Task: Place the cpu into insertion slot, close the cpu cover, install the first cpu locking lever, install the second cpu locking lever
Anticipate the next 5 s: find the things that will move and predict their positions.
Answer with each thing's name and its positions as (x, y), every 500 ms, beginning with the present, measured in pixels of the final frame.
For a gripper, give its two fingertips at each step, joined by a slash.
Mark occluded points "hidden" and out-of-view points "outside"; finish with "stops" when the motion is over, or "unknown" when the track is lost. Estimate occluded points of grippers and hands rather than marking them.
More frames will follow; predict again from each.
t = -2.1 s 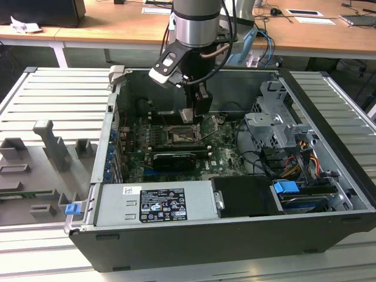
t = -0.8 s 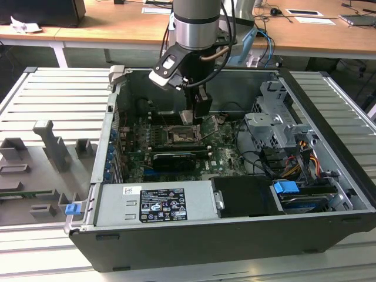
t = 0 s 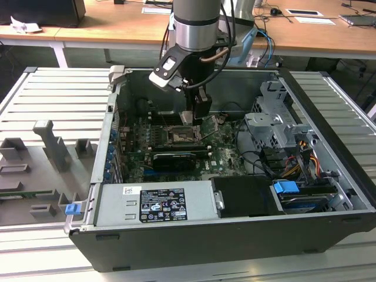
square silver CPU: (189, 118) (188, 119) (188, 120) (188, 121) (187, 121) (187, 123) (186, 124) (185, 125) (183, 127) (182, 130) (182, 133)
gripper: (196, 126)/(191, 114) (196, 127)/(191, 114) (196, 128)/(191, 115) (196, 128)/(191, 116) (195, 131)/(191, 119) (194, 132)/(191, 120) (193, 133)/(190, 121) (190, 134)/(188, 122) (188, 136)/(186, 124) (185, 140)/(183, 128) (184, 142)/(183, 130)

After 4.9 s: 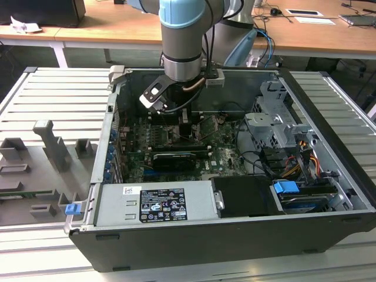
gripper: (184, 141)/(183, 129) (184, 142)/(183, 130) (184, 142)/(183, 130) (185, 143)/(183, 131) (185, 143)/(183, 131) (185, 144)/(183, 130) (185, 142)/(184, 128) (185, 139)/(184, 129) (185, 135)/(184, 132) stops

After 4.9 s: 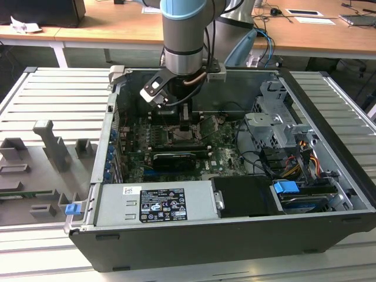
gripper: (185, 132)/(185, 132) (185, 130)/(185, 130) (185, 130)/(185, 130) (185, 130)/(185, 130) (186, 129)/(186, 129) (186, 127)/(186, 127) (187, 121)/(187, 120) (187, 120)/(187, 120) (191, 120)/(191, 120) (193, 120)/(193, 120) (195, 120)/(195, 120)

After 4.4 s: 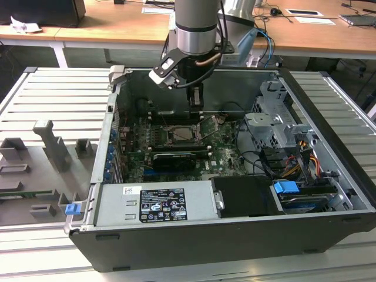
gripper: (193, 120)/(193, 120) (195, 120)/(195, 120) (197, 120)/(197, 120) (199, 120)/(199, 120) (200, 120)/(200, 120) (202, 120)/(202, 120) (203, 120)/(203, 120) (204, 120)/(204, 120) (205, 120)/(205, 120) stops

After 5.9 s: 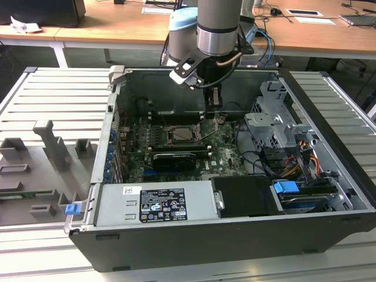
gripper: (209, 120)/(209, 120) (211, 120)/(211, 120) (214, 120)/(214, 119) (216, 120)/(216, 119) (217, 120)/(217, 119) (218, 120)/(218, 119) stops

